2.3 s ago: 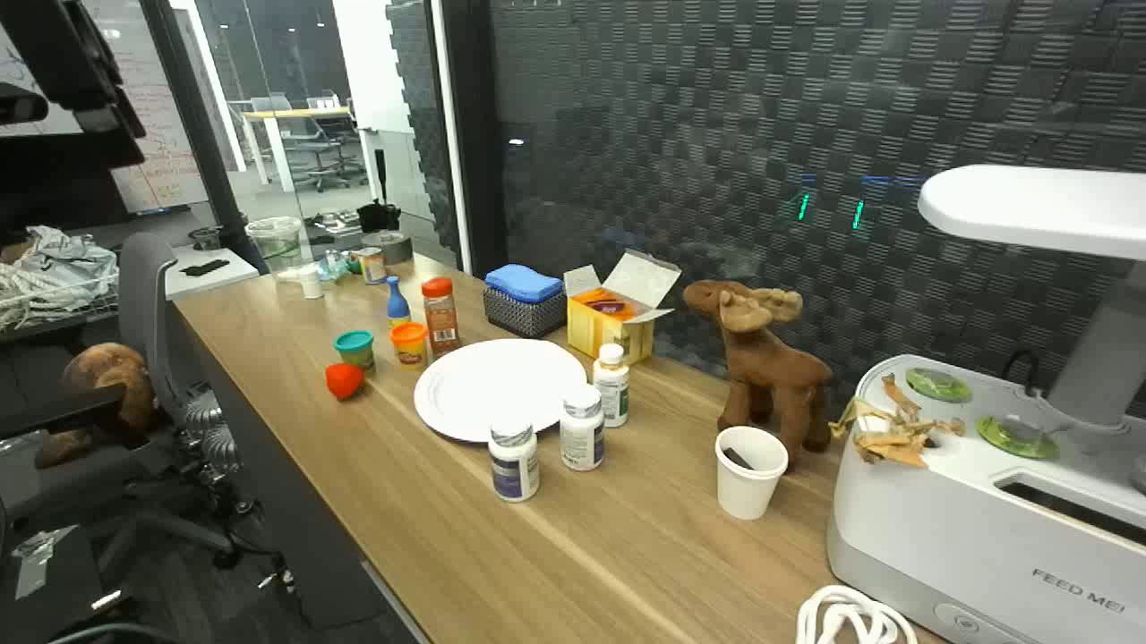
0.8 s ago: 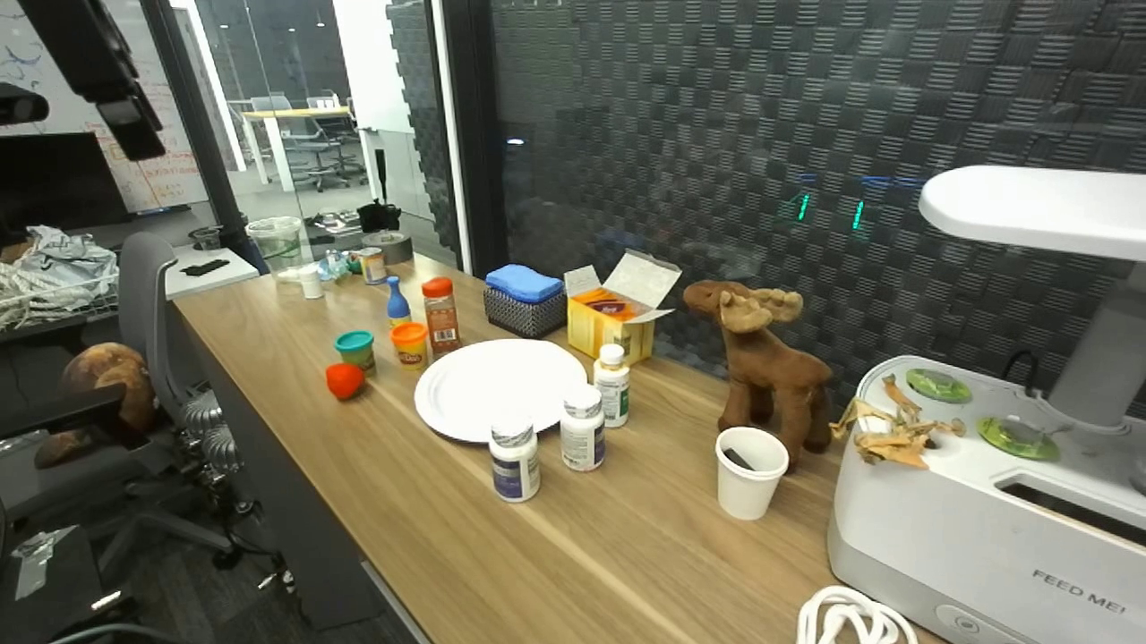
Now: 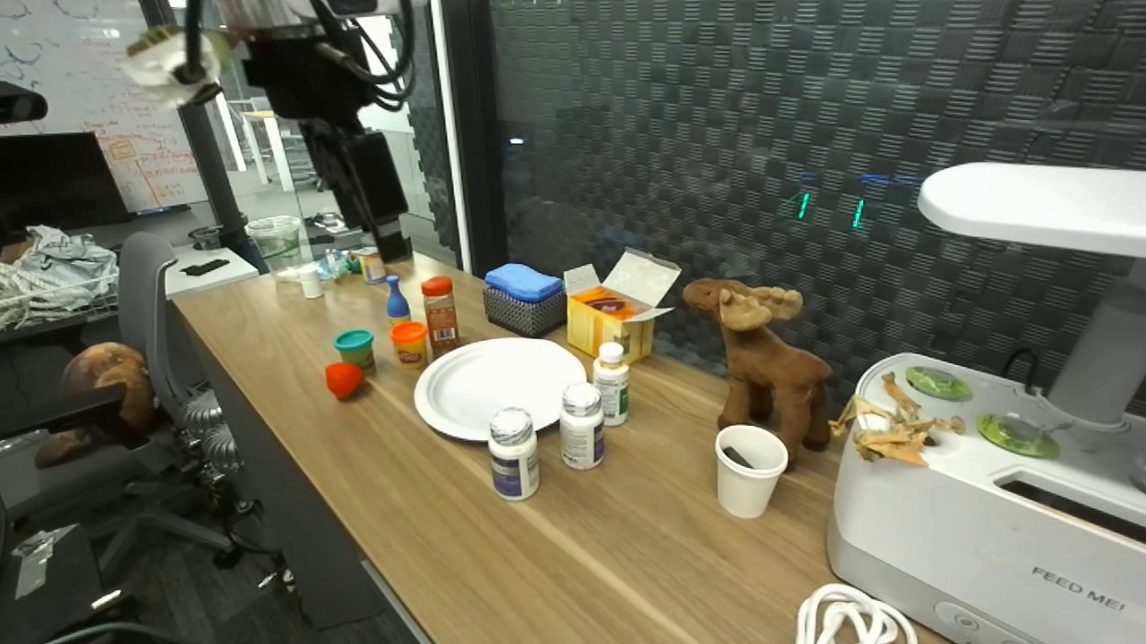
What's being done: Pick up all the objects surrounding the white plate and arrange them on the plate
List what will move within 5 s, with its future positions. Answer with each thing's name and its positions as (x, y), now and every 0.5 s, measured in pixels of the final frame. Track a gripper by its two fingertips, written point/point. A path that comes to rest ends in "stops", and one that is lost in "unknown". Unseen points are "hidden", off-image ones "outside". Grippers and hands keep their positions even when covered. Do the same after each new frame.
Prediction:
small white bottle with green label: (612, 385) (612, 385) (612, 385) (612, 385) (612, 385) (612, 384) (607, 380) (565, 359) (524, 337) (494, 322) (510, 332)
gripper: (393, 256)/(358, 227) (486, 293)/(442, 269) (561, 319)/(516, 294) (613, 337)/(565, 311) (629, 360)/(581, 331) (630, 371)/(593, 347) (624, 361)/(609, 352) (615, 305)/(599, 297) (525, 268)/(511, 263) (502, 304)/(488, 298) (522, 320)/(509, 313)

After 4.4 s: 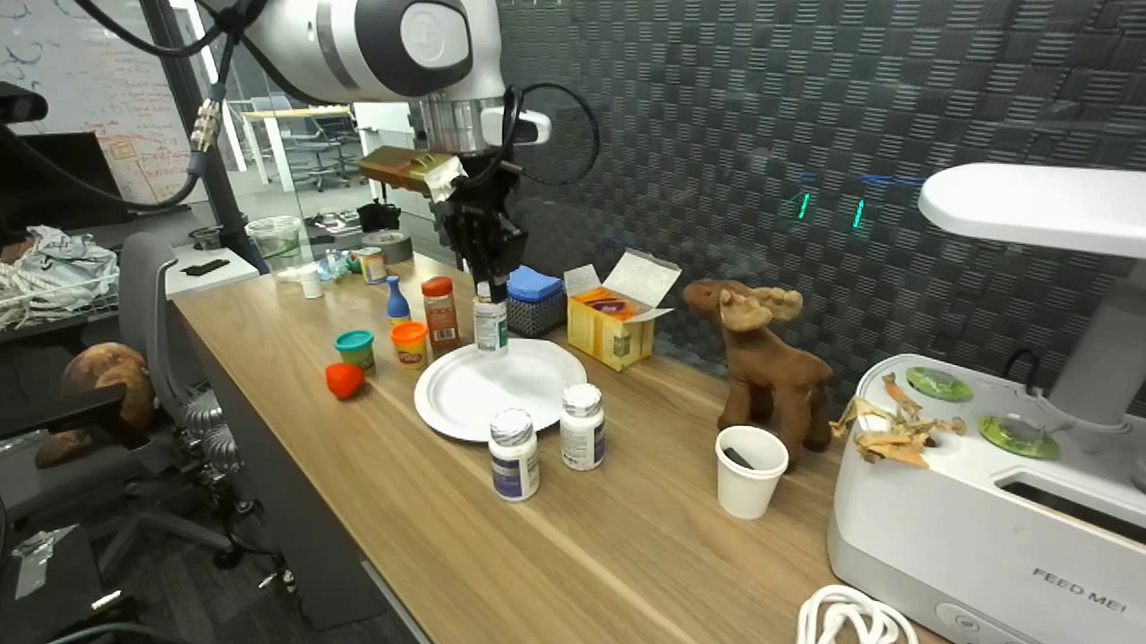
small white bottle with green label: (491, 320) (507, 330) (523, 340) (534, 348) stops
gripper: (500, 300)/(486, 294) (518, 316)/(505, 310) (534, 328)/(521, 321) (545, 328)/(526, 317) (580, 274)/(541, 255) (596, 294)/(548, 274) (592, 360)/(540, 333) (585, 399)/(534, 366) (592, 416)/(545, 379) (593, 422)/(563, 395) (593, 415)/(572, 396)

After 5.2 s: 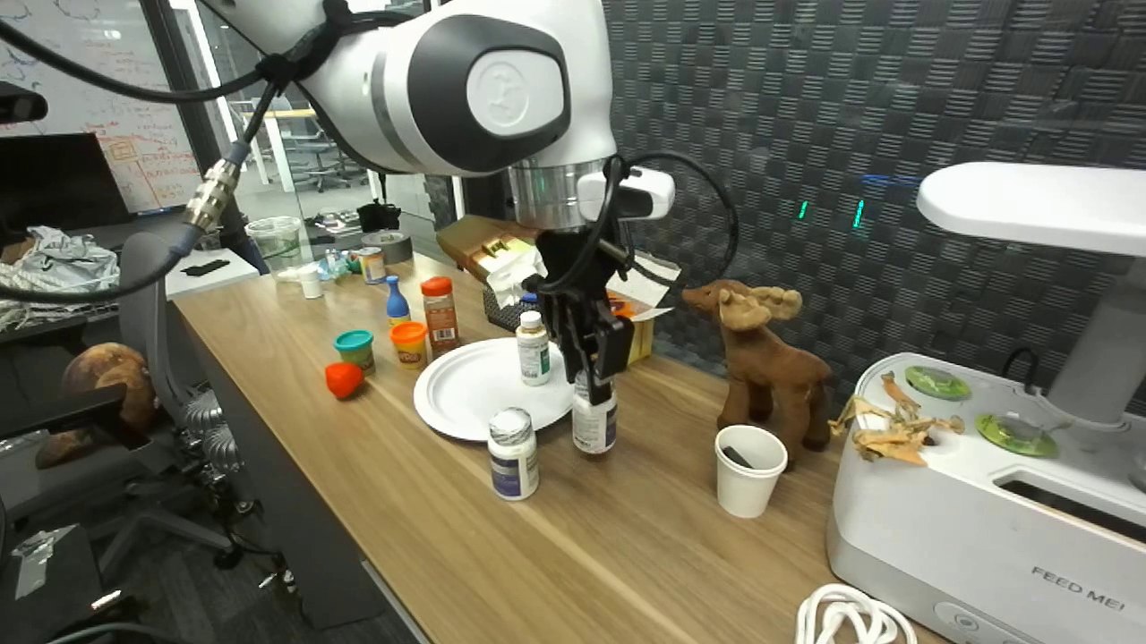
white pill bottle with pale label: (595, 411) (551, 349) (510, 345) (522, 353) (534, 361) (535, 366) stops
gripper: (600, 401)/(578, 383) (551, 330)/(530, 318) (512, 335)/(492, 325) (521, 346)/(501, 336) (537, 346)/(517, 336) (540, 355)/(519, 345) (547, 359)/(519, 347) (567, 326)/(518, 312) (551, 304)/(503, 289) (514, 372)/(482, 334) (499, 422)/(475, 372)

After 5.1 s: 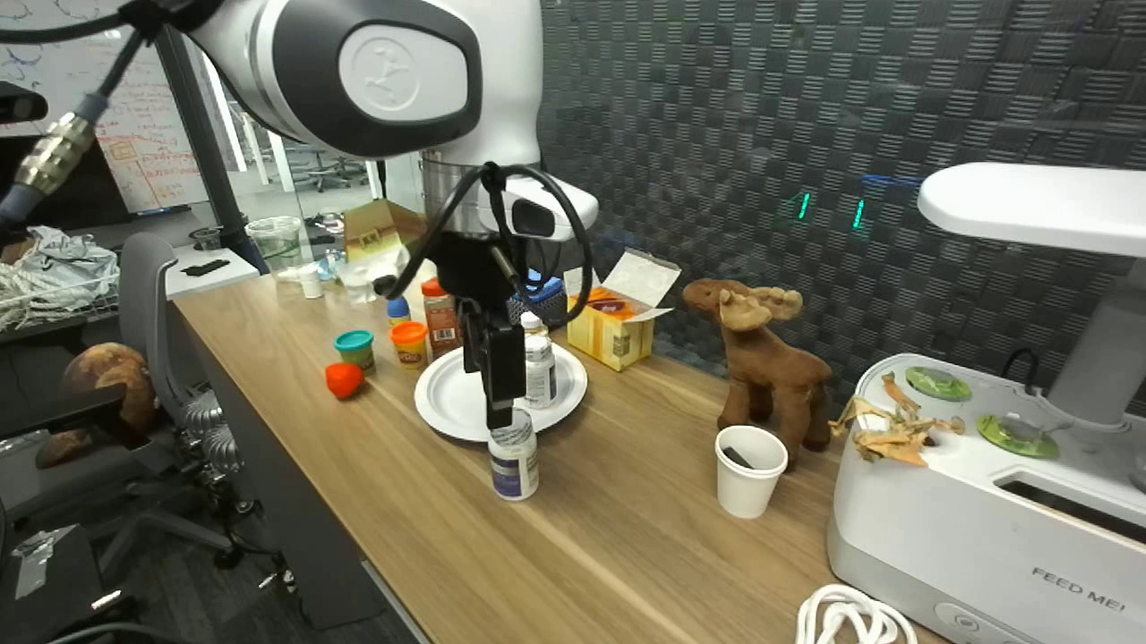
white pill bottle with purple label: (514, 454) (514, 454) (517, 454) (534, 446) (510, 402) (487, 357) (493, 368) (501, 383) (507, 394) stops
gripper: (499, 425)/(475, 375) (497, 448)/(475, 395) (511, 465)/(494, 425) (539, 445)/(522, 420) (525, 354)/(504, 339) (491, 347)/(471, 333) (488, 378)/(469, 362) (503, 392)/(485, 375) (516, 394)/(493, 372) (522, 343)/(487, 317) (478, 261)/(453, 243)

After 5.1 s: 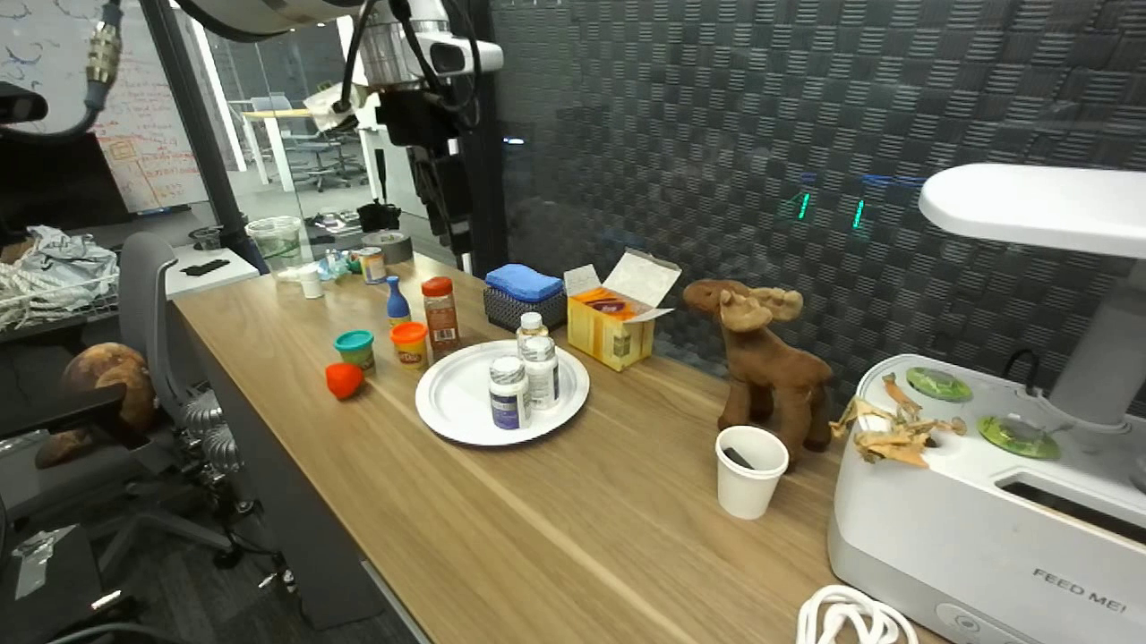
gripper: (465, 252)/(444, 235) (436, 265)/(433, 246) (419, 273)/(425, 253) (410, 283)/(419, 262) (410, 295)/(414, 273) (424, 293)/(423, 279) (434, 295)/(433, 294) (441, 277)/(439, 274) (446, 269)/(435, 254) (447, 299)/(432, 278) (459, 302)/(446, 285)

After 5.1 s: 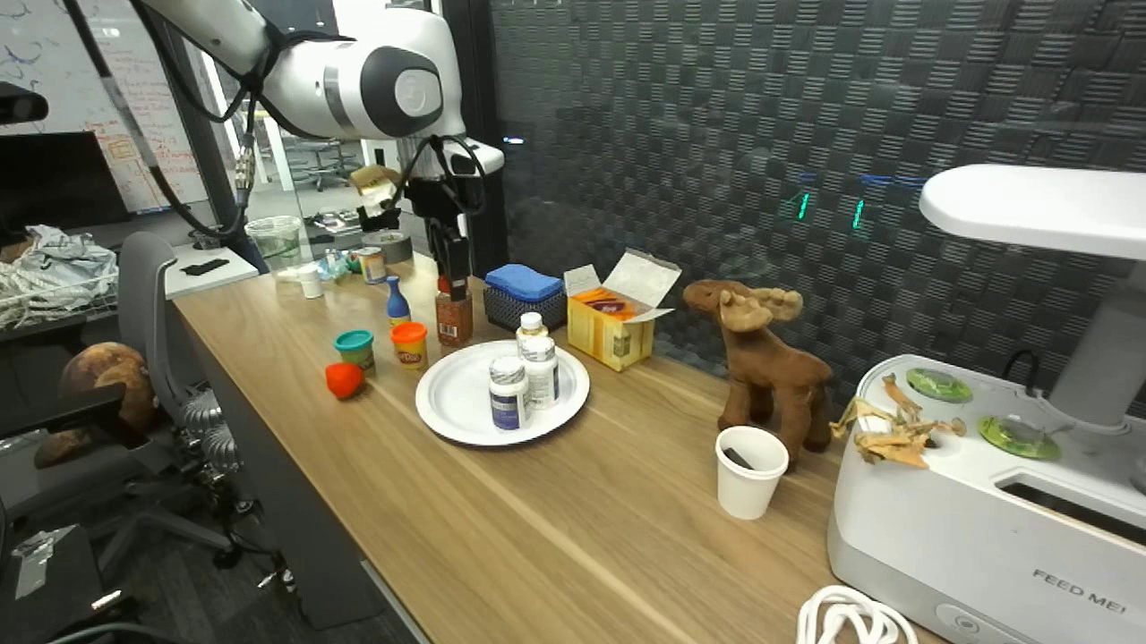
spice jar with red lid: (453, 311) (457, 302) (472, 290) (490, 299) (493, 329) (497, 342) (502, 351) (505, 358) stops
gripper: (460, 299)/(448, 284) (459, 290)/(450, 279) (476, 262)/(466, 252) (496, 277)/(485, 267) (497, 307)/(487, 296) (498, 321)/(488, 310) (509, 334)/(499, 322) (509, 342)/(500, 329) (514, 332)/(497, 309) (493, 274)/(480, 252) (427, 289)/(432, 266)

